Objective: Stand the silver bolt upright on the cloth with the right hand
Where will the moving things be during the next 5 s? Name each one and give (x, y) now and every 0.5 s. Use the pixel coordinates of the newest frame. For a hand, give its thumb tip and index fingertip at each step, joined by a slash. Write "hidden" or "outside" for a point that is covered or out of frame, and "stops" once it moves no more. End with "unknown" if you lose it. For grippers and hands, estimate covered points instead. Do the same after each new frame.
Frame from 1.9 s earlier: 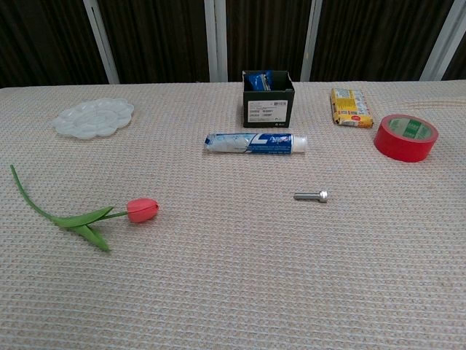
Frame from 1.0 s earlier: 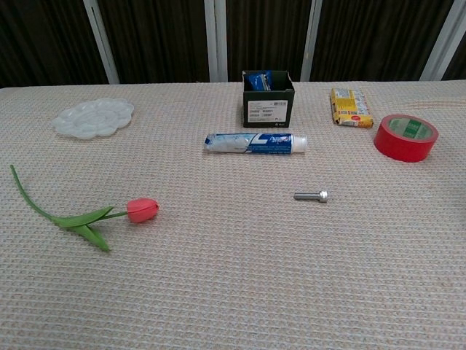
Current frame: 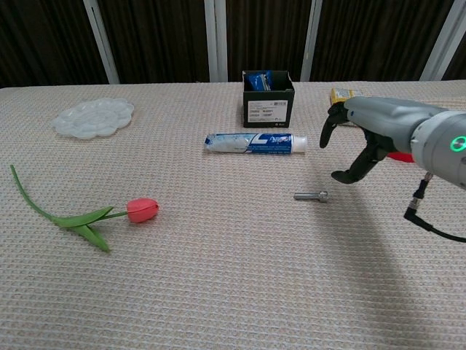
right robot hand: (333, 175)/(323, 146) (318, 186)/(312, 165) (308, 198)/(304, 180) (304, 201)/(301, 187) (300, 202)/(299, 191) (299, 204)/(299, 194) (297, 204)/(298, 196) (298, 205)/(300, 197) (301, 207)/(303, 199) (299, 204)/(301, 196) (300, 196)/(301, 188)

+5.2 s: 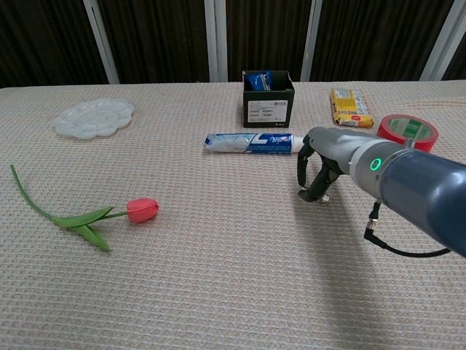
silver bolt: (315, 194) (315, 190) (317, 187) (319, 188) (321, 189) stops
right robot hand: (300, 192)/(301, 184) (304, 187)/(305, 179) (309, 182)/(311, 174) (316, 181)/(318, 173) (320, 183)/(322, 175) (324, 183)/(325, 175) (325, 185)/(325, 175) (336, 181)/(330, 162) (390, 162)/(376, 110) outside outside

